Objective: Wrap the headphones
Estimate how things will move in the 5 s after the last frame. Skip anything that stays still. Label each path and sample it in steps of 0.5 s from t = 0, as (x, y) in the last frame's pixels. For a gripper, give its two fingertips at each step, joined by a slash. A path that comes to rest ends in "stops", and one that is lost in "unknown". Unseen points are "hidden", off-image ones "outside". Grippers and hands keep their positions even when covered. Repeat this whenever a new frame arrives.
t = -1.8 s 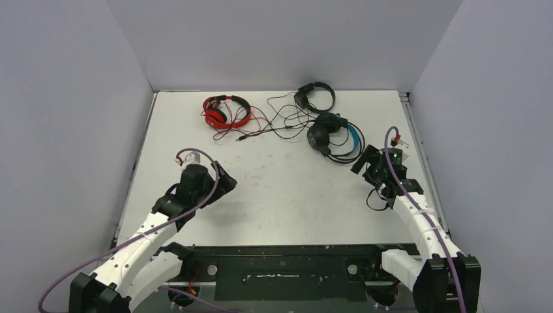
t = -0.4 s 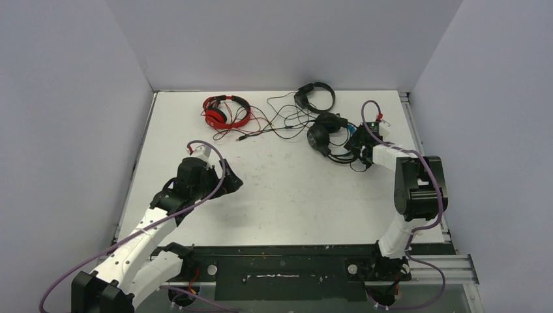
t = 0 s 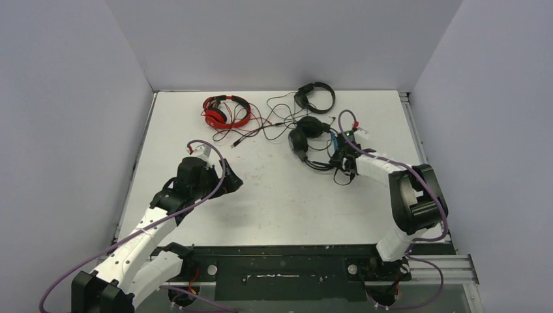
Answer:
black and blue headphones: (315, 143) (293, 176) (299, 183) (300, 182) (298, 182) (296, 182) (295, 182) (295, 182) (295, 182) (296, 169) (304, 167)
robot's left gripper: (221, 188)/(242, 182) (225, 188)/(244, 182) (232, 186)/(251, 182) (232, 181)/(251, 178) (250, 181)/(272, 184) (264, 178)/(288, 179) (265, 183)/(282, 182) (265, 183)/(280, 181) (264, 183)/(279, 181) (245, 155)/(266, 154) (224, 139)/(243, 136)
robot's right gripper: (333, 161)/(335, 163) (319, 176)/(322, 177) (322, 189)/(329, 190) (320, 184)/(336, 186) (322, 188)/(327, 189) (320, 184)/(326, 184) (318, 184)/(325, 184) (310, 184)/(327, 185) (321, 188)/(322, 188) (325, 173)/(326, 173) (333, 164)/(335, 164)

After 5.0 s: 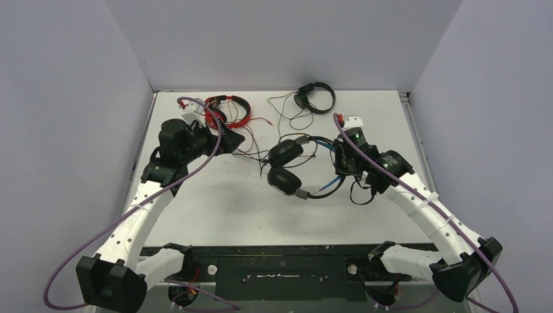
black and blue headphones: (304, 167) (309, 167) (308, 170) (308, 171) (308, 172) (308, 173) (311, 153) (317, 125) (314, 115) (315, 118) (316, 121)
robot's left gripper: (226, 139)/(244, 137) (232, 149)/(244, 161) (251, 162)/(256, 177) (254, 173)/(258, 189) (262, 174)/(265, 183) (226, 127)/(226, 127) (198, 147)/(198, 147) (190, 152)/(215, 149) (223, 157)/(241, 159) (225, 155)/(244, 151) (245, 168)/(259, 172)
robot's right gripper: (334, 164)/(336, 164) (339, 159)/(341, 159) (337, 161)/(339, 160) (336, 161)/(337, 161) (335, 161)/(336, 161) (335, 165)/(337, 165) (341, 160)/(343, 160) (353, 125)/(355, 125) (347, 123)/(349, 124) (340, 139)/(342, 140) (340, 152)/(341, 152)

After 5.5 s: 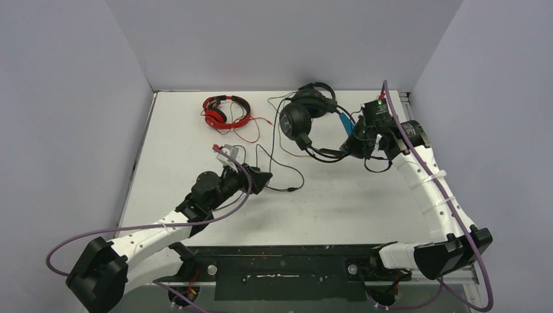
black and blue headphones: (317, 125) (316, 123) (315, 122) (314, 120) (313, 115) (316, 112) (322, 114) (326, 120) (324, 132) (318, 144) (311, 146)
robot's left gripper: (261, 169)/(271, 173) (264, 165)/(271, 168) (268, 166)/(273, 168) (280, 160)/(280, 160) (304, 157)/(304, 157) (320, 168)/(320, 168) (322, 171)/(322, 171) (319, 177)/(319, 177) (304, 177)/(304, 177) (276, 163)/(277, 163) (269, 145)/(271, 146)
robot's right gripper: (341, 148)/(342, 149) (338, 148)/(340, 149) (336, 149)/(337, 150) (336, 146)/(338, 147) (331, 144)/(332, 145) (333, 141)/(333, 142) (343, 140)/(344, 141) (358, 142)/(359, 143) (361, 147)/(363, 148) (351, 156)/(353, 157) (340, 159)/(341, 160)

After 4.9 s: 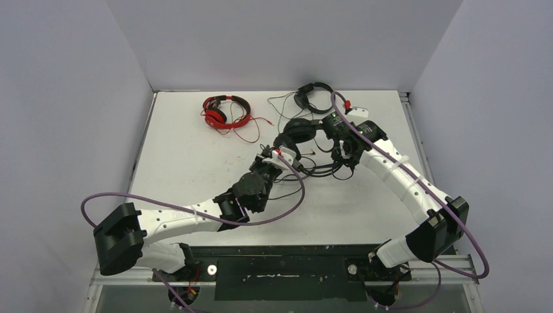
black and blue headphones: (311, 147) (312, 143) (313, 139) (315, 129) (318, 115) (320, 107) (316, 105) (313, 104) (319, 103) (338, 104) (336, 118)
robot's left gripper: (270, 145)/(271, 146) (265, 135)/(269, 137) (256, 127)/(261, 128) (254, 155)/(273, 165) (259, 175)/(274, 181) (270, 174)/(271, 174) (284, 161)/(284, 161) (302, 164)/(302, 164) (319, 170)/(319, 170) (333, 193)/(333, 193) (324, 190)/(324, 190)
robot's right gripper: (342, 158)/(343, 158) (338, 162)/(340, 162) (343, 159)/(345, 159) (356, 128)/(358, 129) (354, 121)/(356, 122) (354, 122)/(356, 123) (344, 122)/(346, 123) (330, 132)/(331, 133) (337, 131)/(338, 132) (361, 133)/(362, 134) (378, 141)/(379, 142)

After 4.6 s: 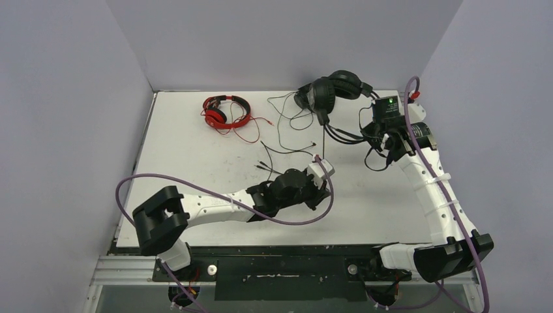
black and blue headphones: (341, 105) (334, 123) (327, 141) (317, 156) (307, 165) (306, 170) (303, 173) (297, 174) (293, 167) (295, 148) (294, 130)
robot's left gripper: (331, 193)/(331, 193) (323, 188)/(323, 188) (300, 164)/(300, 165) (287, 141)/(287, 141) (275, 139)/(276, 140) (270, 137)/(272, 139) (270, 133)/(271, 134) (276, 125)/(277, 127) (279, 127)/(281, 129) (273, 131)/(279, 138) (267, 137)/(275, 146)
robot's right gripper: (366, 133)/(367, 134) (379, 144)/(380, 145) (365, 154)/(367, 155) (346, 163)/(348, 163) (334, 167)/(336, 166) (336, 168)/(337, 168) (333, 170)/(334, 170) (323, 171)/(325, 170) (319, 159)/(320, 158) (323, 140)/(325, 139) (323, 127)/(324, 127)

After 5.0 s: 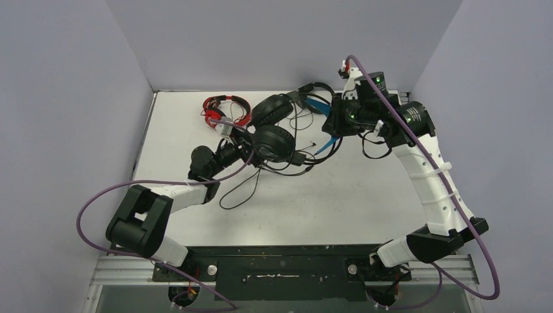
black and blue headphones: (294, 130) (298, 115) (304, 98) (310, 84) (319, 81) (329, 85) (339, 97) (343, 111) (342, 124) (329, 139) (326, 153)
robot's left gripper: (267, 137)/(275, 146) (279, 151)/(284, 157) (289, 162)/(292, 165) (291, 174)/(293, 177) (291, 176)/(292, 177) (295, 189)/(295, 189) (291, 190)/(291, 190) (287, 182)/(287, 182) (276, 171)/(276, 171) (275, 151)/(275, 151) (274, 137)/(274, 137)
robot's right gripper: (323, 127)/(324, 127) (326, 121)/(327, 121) (332, 109)/(333, 109) (340, 100)/(341, 101) (348, 100)/(350, 101) (360, 105)/(362, 106) (371, 118)/(373, 119) (374, 132)/(375, 133) (375, 140)/(377, 140) (362, 154)/(364, 155) (358, 163)/(360, 163)

